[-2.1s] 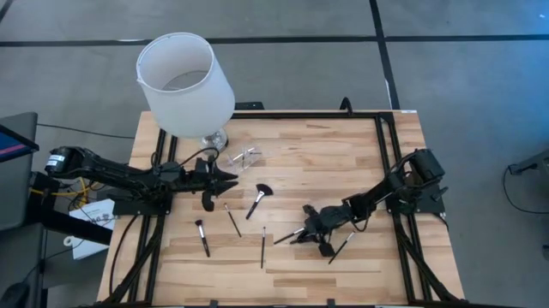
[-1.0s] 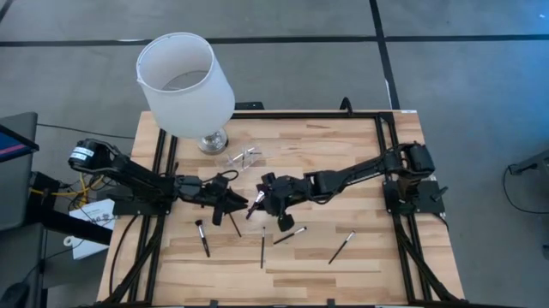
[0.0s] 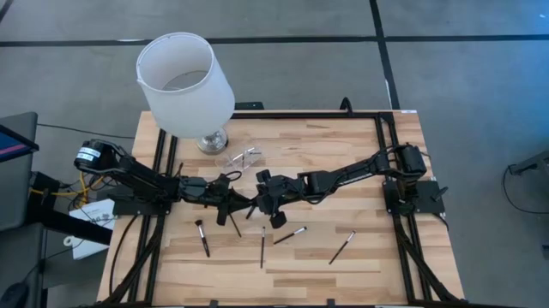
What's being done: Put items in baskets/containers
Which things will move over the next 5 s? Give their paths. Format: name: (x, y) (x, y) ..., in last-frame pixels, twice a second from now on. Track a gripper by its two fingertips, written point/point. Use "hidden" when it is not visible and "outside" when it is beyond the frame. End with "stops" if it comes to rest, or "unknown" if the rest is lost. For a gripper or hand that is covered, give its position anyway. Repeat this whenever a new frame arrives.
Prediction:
angled makeup brush: (256, 204) (256, 203) (259, 193) (256, 186) (252, 185) (249, 190) (249, 191) (250, 186) (255, 165) (237, 163) (234, 157)
robot's left gripper: (251, 201)/(251, 205) (251, 201)/(251, 203) (251, 198)/(252, 199) (246, 189)/(246, 190) (240, 188)/(240, 190) (239, 193)/(239, 196) (240, 192)/(239, 194) (241, 185)/(241, 190) (238, 175)/(238, 179) (225, 208)/(225, 208) (216, 241)/(216, 241)
robot's right gripper: (251, 204)/(250, 203) (250, 204)/(249, 201) (251, 189)/(250, 182) (288, 190)/(288, 182) (268, 187)/(268, 179) (248, 198)/(245, 183) (247, 195)/(246, 190) (244, 191)/(244, 188) (258, 157)/(259, 154) (222, 165)/(223, 162) (222, 165)/(223, 162)

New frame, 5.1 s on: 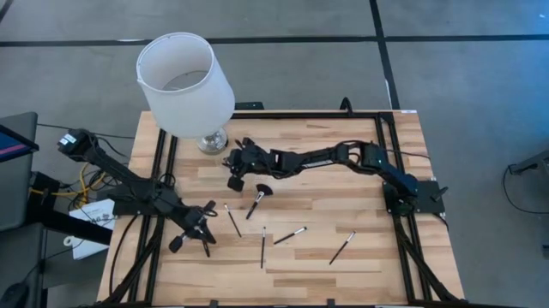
round makeup brush: (202, 238) (202, 238) (203, 238) (208, 232) (218, 222) (221, 220) (225, 220) (226, 219) (227, 217) (229, 215) (230, 210)
robot's left gripper: (216, 243)/(215, 243) (215, 239)/(211, 244) (207, 237)/(201, 245) (211, 232)/(209, 236) (225, 218)/(224, 225) (229, 219)/(228, 225) (233, 223)/(233, 224) (236, 220)/(235, 222) (238, 215)/(238, 217) stops
robot's right gripper: (223, 164)/(224, 160) (222, 166)/(225, 157) (225, 184)/(227, 172) (223, 211)/(223, 198) (235, 214)/(236, 202) (245, 215)/(246, 204) (243, 218)/(243, 208) (239, 224)/(239, 215) (239, 217)/(239, 211) stops

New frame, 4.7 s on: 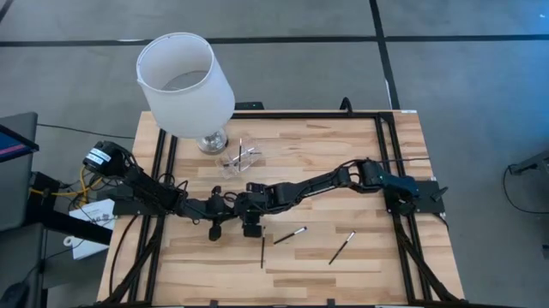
round makeup brush: (229, 214) (231, 207) (233, 200) (244, 180) (255, 162) (239, 179) (230, 186) (226, 178) (224, 168) (227, 156) (232, 155)
robot's left gripper: (239, 215)/(239, 217) (239, 215)/(239, 218) (240, 208)/(241, 213) (233, 187)/(233, 193) (235, 181)/(235, 187) (233, 178)/(233, 184) (232, 178)/(233, 184) (233, 180)/(233, 182) (232, 163)/(234, 166) (239, 148)/(240, 150) (241, 151)/(243, 153)
robot's right gripper: (241, 215)/(241, 209) (240, 215)/(240, 214) (249, 214)/(250, 212) (269, 176)/(270, 174) (263, 172)/(263, 170) (247, 188)/(247, 187) (240, 193)/(240, 191) (241, 194)/(241, 190) (265, 186)/(268, 176) (272, 183)/(274, 173) (272, 184)/(274, 175)

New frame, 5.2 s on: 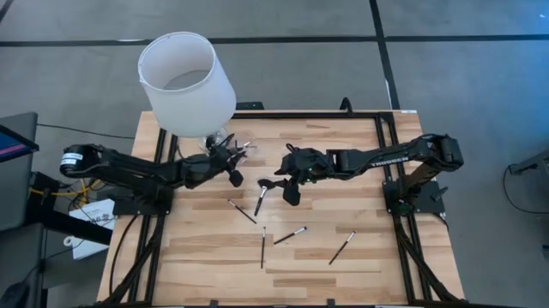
fan makeup brush: (262, 195) (262, 195) (262, 195) (262, 195) (262, 195) (262, 195) (265, 189) (267, 182) stops
robot's left gripper: (244, 149)/(245, 151) (240, 147)/(242, 149) (243, 151)/(246, 156) (241, 155)/(244, 162) (240, 203)/(239, 210) (243, 207)/(242, 215) (244, 213)/(244, 214) (251, 213)/(250, 219) (247, 213)/(247, 214) stops
robot's right gripper: (272, 184)/(274, 175) (272, 184)/(274, 176) (272, 185)/(274, 177) (273, 196)/(273, 188) (271, 211)/(271, 201) (271, 211)/(270, 202) (271, 211)/(270, 203) (271, 215)/(271, 207) (268, 206)/(267, 198) (254, 220)/(253, 209) (249, 217)/(250, 209)

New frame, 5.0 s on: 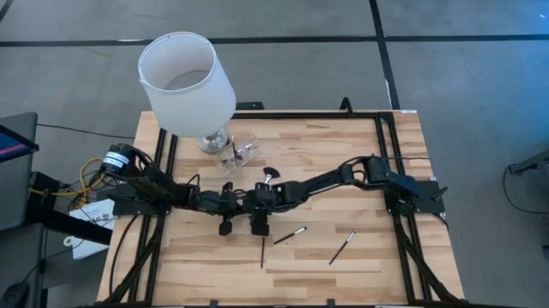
thin makeup brush: (244, 210) (244, 210) (257, 198) (269, 185) (262, 186) (244, 194) (244, 195) (247, 181) (240, 151) stops
robot's left gripper: (248, 212)/(248, 212) (248, 212)/(248, 212) (251, 207)/(251, 210) (241, 202)/(240, 206) (247, 192)/(246, 200) (245, 191)/(243, 201) (244, 193)/(243, 195) (245, 183)/(245, 183) (246, 149)/(246, 150) (238, 144)/(239, 144) (241, 145)/(242, 146)
robot's right gripper: (249, 217)/(250, 209) (251, 214)/(251, 212) (255, 212)/(255, 212) (279, 188)/(279, 188) (260, 197)/(261, 196) (256, 200)/(257, 200) (256, 202)/(256, 201) (264, 195)/(267, 188) (283, 183)/(289, 172) (280, 180)/(285, 171) (277, 178)/(282, 169)

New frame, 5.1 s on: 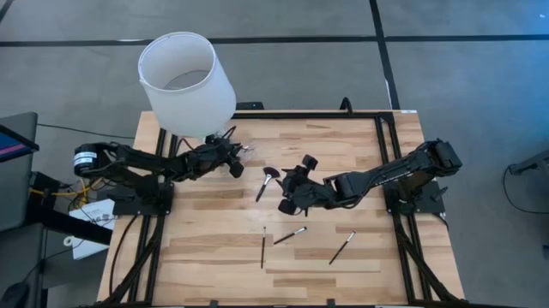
small flat makeup brush: (342, 247) (342, 247) (342, 247) (342, 247) (342, 247) (342, 247) hidden (276, 230) (272, 220) (261, 214) (259, 212)
eyeshadow makeup brush: (291, 235) (291, 235) (291, 235) (291, 235) (291, 235) (291, 235) (291, 235) hidden (278, 228) (272, 230) (272, 230)
robot's left gripper: (241, 145)/(243, 147) (242, 145)/(245, 149) (249, 173)/(250, 178) (249, 173)/(250, 178) (248, 169)/(249, 173) (248, 168)/(249, 173) (248, 167)/(250, 172) (251, 191)/(250, 196) (254, 205)/(253, 212) (253, 211)/(253, 219) (254, 211)/(253, 217)
robot's right gripper: (277, 180)/(281, 170) (277, 198)/(280, 187) (322, 228)/(321, 218) (331, 258)/(330, 251) (343, 266)/(341, 259) (343, 252)/(341, 245) (337, 248)/(337, 248) (284, 236)/(284, 236) (272, 221)/(272, 221) (262, 213)/(262, 212) (260, 209)/(260, 209)

